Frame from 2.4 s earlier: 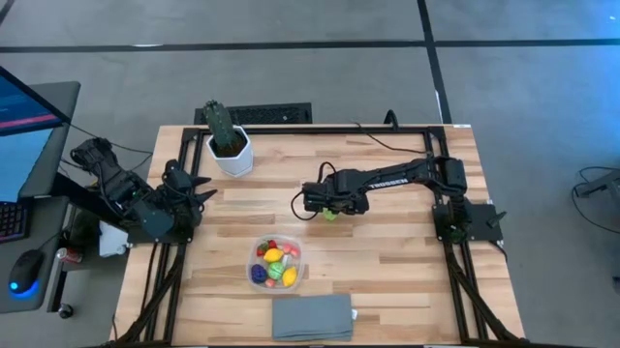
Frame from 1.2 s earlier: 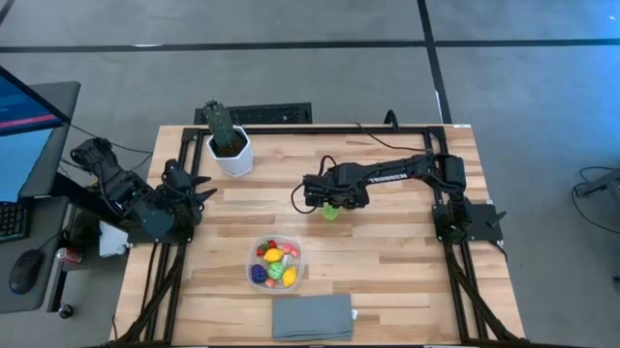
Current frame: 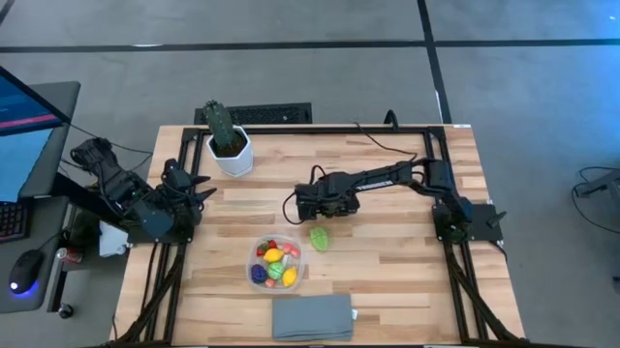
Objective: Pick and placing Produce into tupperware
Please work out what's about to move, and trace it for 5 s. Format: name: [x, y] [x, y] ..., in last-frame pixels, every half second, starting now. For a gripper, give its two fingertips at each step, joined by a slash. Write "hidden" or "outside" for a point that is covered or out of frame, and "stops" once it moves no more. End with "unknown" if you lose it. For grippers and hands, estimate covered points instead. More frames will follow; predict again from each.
green toy vegetable: [320, 239] [320, 240] [320, 240] [321, 241] [322, 241] [323, 242] [323, 241] [323, 241] [322, 240] [319, 234] [314, 224]
robot's right gripper: [316, 217]/[335, 215] [310, 226]/[328, 222] [306, 232]/[324, 228] [308, 240]/[326, 233] [311, 244]/[328, 237] [312, 244]/[328, 238] [313, 244]/[327, 238] [313, 242]/[327, 237] [313, 242]/[326, 236] [314, 234]/[328, 229] [299, 224]/[313, 219]

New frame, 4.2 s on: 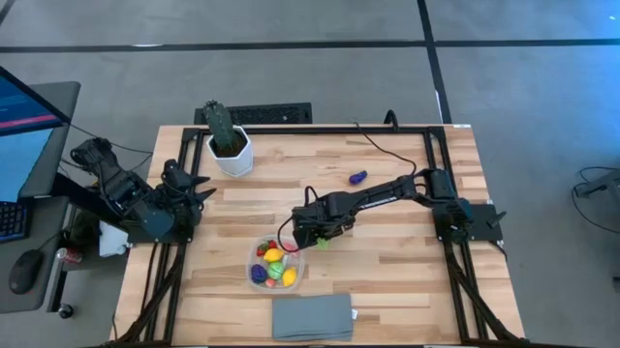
green toy vegetable: [322, 240] [317, 230] [314, 224] [285, 242] [281, 250] [280, 257] [283, 259] stops
robot's right gripper: [313, 241]/[326, 236] [310, 229]/[323, 224] [292, 229]/[305, 223] [283, 241]/[295, 235] [280, 252]/[292, 246] [274, 264]/[286, 258] [272, 267]/[284, 262] [271, 267]/[285, 260] [270, 264]/[286, 255] [300, 227]/[318, 218] [331, 205]/[350, 199]

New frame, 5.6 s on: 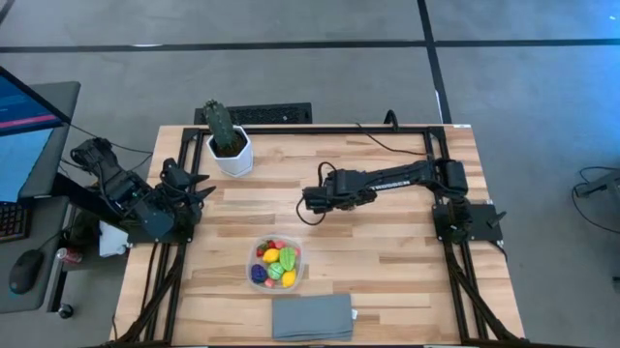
robot's right gripper: [333, 202]/[352, 198] [337, 194]/[355, 186] [349, 187]/[359, 171] [356, 181]/[355, 164] [360, 187]/[356, 171] [355, 186]/[352, 170] [355, 184]/[352, 168] [359, 186]/[354, 170] [359, 186]/[355, 171] [361, 185]/[358, 173] [361, 183]/[360, 174]

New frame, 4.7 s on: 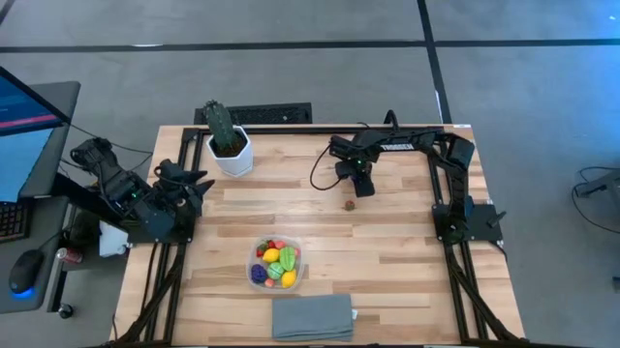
purple toy eggplant: [358, 177] [358, 177] [358, 177] [355, 174] [346, 172] [333, 173] [318, 188] [301, 209] [283, 229] [272, 244] [268, 253]
robot's right gripper: [361, 183]/[360, 174] [361, 184]/[360, 174] [363, 184]/[362, 175] [359, 181]/[359, 172] [347, 178]/[348, 170] [332, 182]/[333, 174] [320, 197]/[320, 188] [301, 220]/[302, 211] [282, 238]/[284, 228] [268, 255]/[271, 245] [263, 264]/[267, 255]

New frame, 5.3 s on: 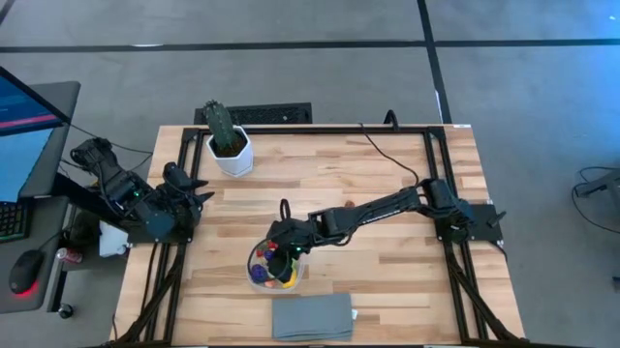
purple toy eggplant: [272, 254] [275, 257] [272, 260] [268, 260] [264, 261] stops
robot's right gripper: [268, 265]/[272, 256] [270, 267]/[274, 258] [269, 270]/[274, 262] [265, 269]/[272, 257] [282, 243]/[290, 229] [328, 212]/[342, 201] [336, 197]/[353, 191] [343, 202]/[358, 198] [345, 207]/[360, 203] stops

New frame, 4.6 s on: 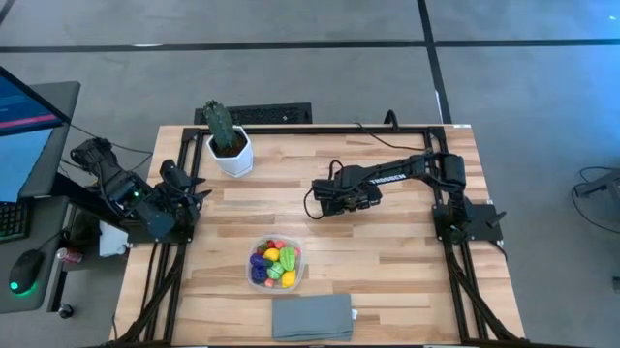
robot's right gripper: [344, 210]/[359, 207] [343, 207]/[357, 204] [342, 205]/[357, 202] [343, 205]/[354, 202] [341, 207]/[352, 205] [339, 211]/[352, 209] [341, 213]/[351, 211] [340, 213]/[352, 211] [338, 212]/[349, 210] stops

